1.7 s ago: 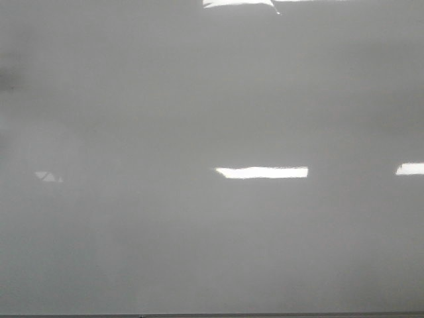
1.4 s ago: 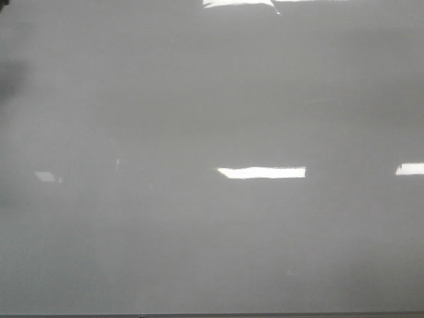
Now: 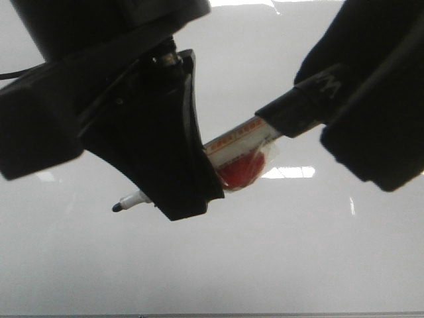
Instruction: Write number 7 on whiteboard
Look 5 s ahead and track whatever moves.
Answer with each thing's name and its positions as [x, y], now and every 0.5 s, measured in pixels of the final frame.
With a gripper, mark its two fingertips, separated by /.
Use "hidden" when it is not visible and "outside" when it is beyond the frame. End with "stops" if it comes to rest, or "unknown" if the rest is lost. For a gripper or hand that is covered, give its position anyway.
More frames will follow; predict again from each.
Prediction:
whiteboard marker with red attachment: [233, 147] [233, 148] [233, 149] [261, 103] [290, 56] [318, 9] [301, 20] [283, 32] [307, 41] [305, 71] [321, 23]
left gripper: [188, 215]/[213, 195] [188, 216]/[213, 196] [188, 217]/[213, 197] outside outside outside outside outside outside outside [79, 7]/[50, 0]
right gripper: [348, 164]/[299, 82] [318, 159]/[278, 96] [289, 154]/[257, 110] [311, 106]/[287, 74] [334, 58]/[318, 38] [358, 9]/[349, 1] [332, 22]/[323, 11] [304, 36]/[295, 22] [328, 48]/[317, 32] [332, 80]/[317, 63] outside

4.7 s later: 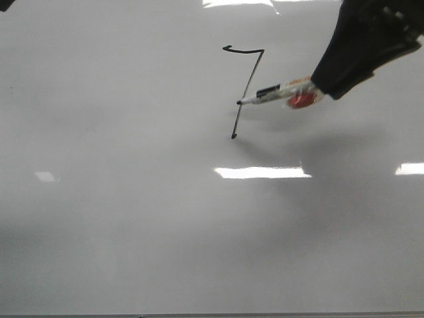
whiteboard marker with red attachment: [301, 87] [328, 1] hidden [351, 1] [325, 9] [229, 32] hidden hidden hidden hidden hidden
left gripper: outside [131, 17]/[99, 7] [311, 49]/[270, 36] [306, 50]/[279, 47] [277, 57]/[256, 54] [185, 70]/[169, 64] outside outside outside outside outside

